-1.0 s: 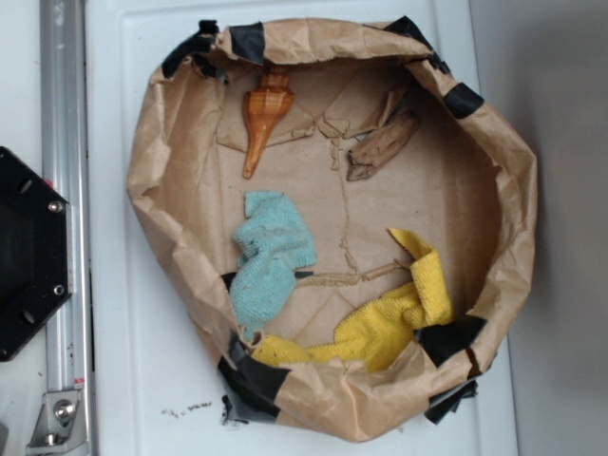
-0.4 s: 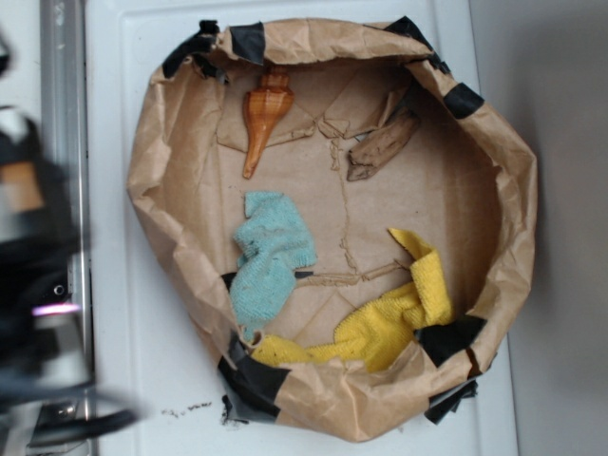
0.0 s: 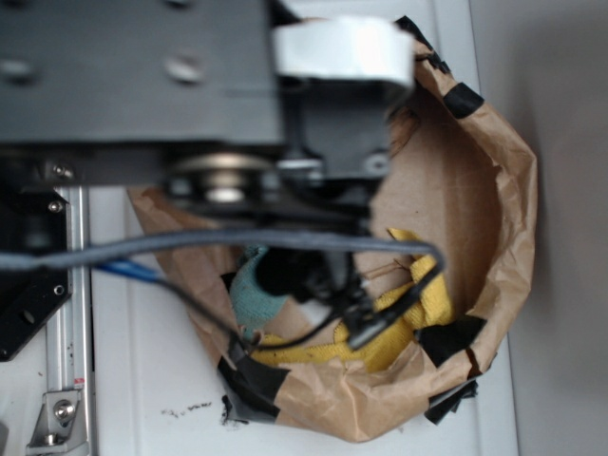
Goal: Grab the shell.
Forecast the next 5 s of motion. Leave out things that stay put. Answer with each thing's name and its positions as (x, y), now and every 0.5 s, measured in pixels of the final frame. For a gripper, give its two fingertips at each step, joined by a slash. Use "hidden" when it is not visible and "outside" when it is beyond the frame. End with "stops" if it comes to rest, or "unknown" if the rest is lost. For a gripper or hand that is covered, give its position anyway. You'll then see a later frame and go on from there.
black robot gripper: (220, 223)/(325, 237) (231, 152)/(330, 158) (228, 100)/(309, 105) (229, 99)/(306, 103) (225, 101)/(303, 106) (217, 108)/(304, 117) (231, 129)/(322, 144) (262, 158)/(356, 178) (258, 167)/(350, 194) (235, 124)/(323, 149) (230, 106)/(313, 133)

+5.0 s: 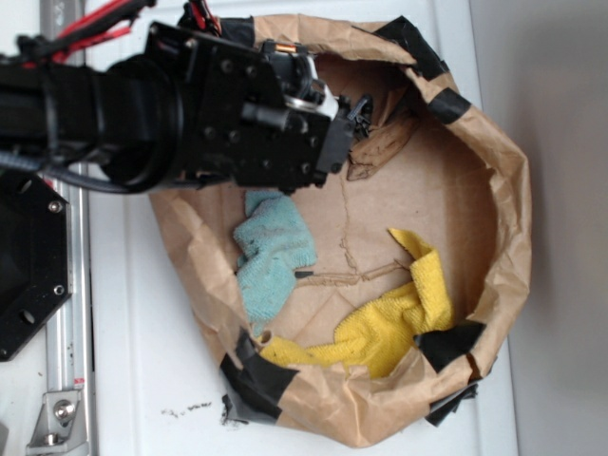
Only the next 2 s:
orange spiral shell: hidden (266, 112) (270, 118) (276, 125) (279, 129)
black robot gripper: (230, 106)/(313, 133) (236, 98)/(307, 122) (248, 100)/(305, 127) (262, 104)/(304, 137) (270, 106)/(304, 142)

